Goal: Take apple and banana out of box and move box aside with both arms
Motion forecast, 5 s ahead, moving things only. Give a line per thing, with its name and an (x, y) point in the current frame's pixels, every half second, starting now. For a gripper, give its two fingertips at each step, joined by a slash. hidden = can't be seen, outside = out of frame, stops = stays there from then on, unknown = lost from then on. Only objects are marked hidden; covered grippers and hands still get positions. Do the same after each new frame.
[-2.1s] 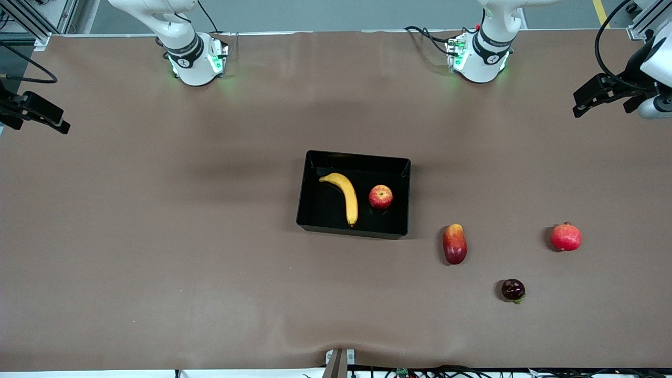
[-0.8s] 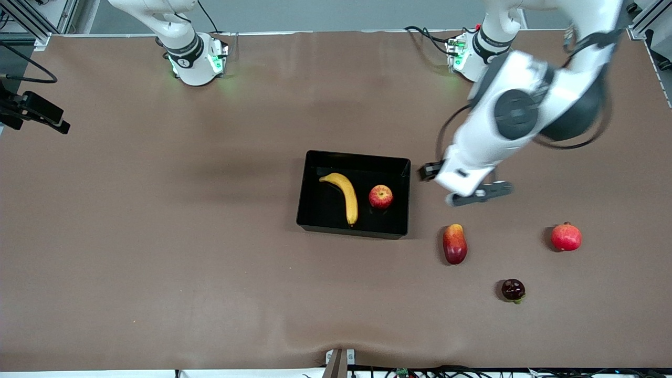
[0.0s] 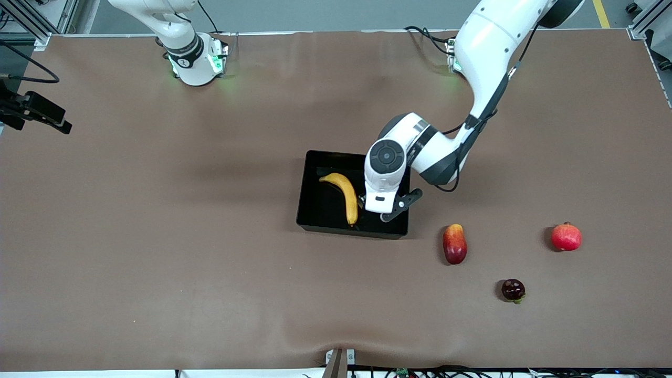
red apple: hidden hidden (407, 207) (473, 216) (495, 236) (493, 247) stops
robot's left gripper: (368, 201)/(390, 184) (366, 206)/(385, 191) (378, 208)/(398, 194) (476, 220)/(499, 205) (497, 244)/(514, 229) (483, 255)/(499, 241) (478, 245)/(502, 228) (397, 207)/(424, 191) (345, 201)/(372, 193) (329, 195)/(356, 189) (327, 195)/(347, 192)
robot's right gripper: (25, 127)/(69, 130) (60, 136)/(104, 136) (84, 147)/(126, 145) (106, 159)/(145, 156) (159, 173)/(196, 175) (220, 188)/(254, 192) (219, 193)/(253, 196) (211, 201)/(244, 206) (205, 211)/(236, 214) stops

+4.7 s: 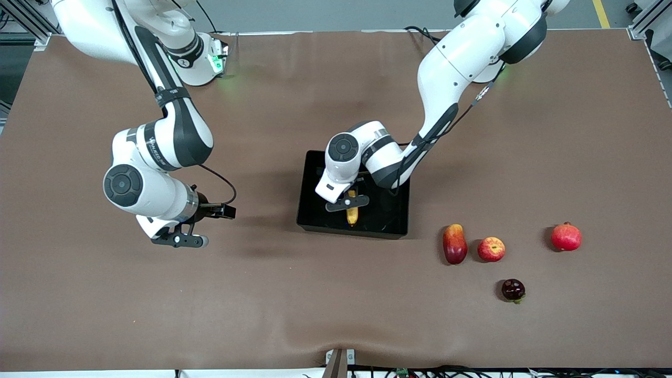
yellow banana: (342, 196) (342, 196) (359, 195) (463, 196) (508, 201) (513, 208) (520, 214) stops
black box: (354, 194) (354, 195) (354, 196) (354, 196) (354, 196) (354, 196) (354, 196) (343, 199) (241, 219) (162, 217) (134, 220)
robot's left gripper: (328, 195)/(352, 190) (333, 194)/(344, 192) (350, 188)/(364, 186) (468, 190)/(483, 188) (518, 199)/(531, 197) (517, 206)/(529, 205) (520, 213)/(533, 212) (537, 214)/(569, 210) (584, 176)/(626, 166) (578, 123)/(628, 114) (595, 113)/(643, 104)
robot's right gripper: (200, 213)/(231, 215) (201, 213)/(232, 215) (220, 214)/(251, 214) (251, 207)/(281, 207) (280, 197)/(309, 196) (290, 197)/(318, 195) (300, 196)/(309, 195) (291, 201)/(292, 201) (191, 222)/(193, 222) (110, 220)/(111, 220) (86, 221)/(87, 221)

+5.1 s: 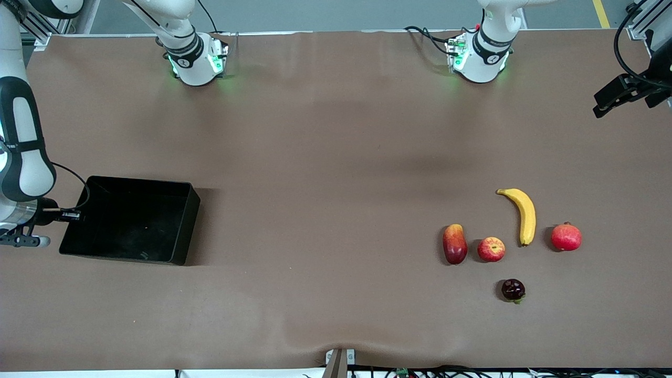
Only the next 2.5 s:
robot's left gripper: (597, 114)/(644, 105) (584, 115)/(629, 109) (571, 118)/(615, 113) stops
robot's right gripper: (85, 220)/(86, 220) (75, 220)/(88, 220) (39, 249)/(75, 244) (64, 203)/(104, 202) (53, 140)/(94, 145) (50, 124)/(92, 131)

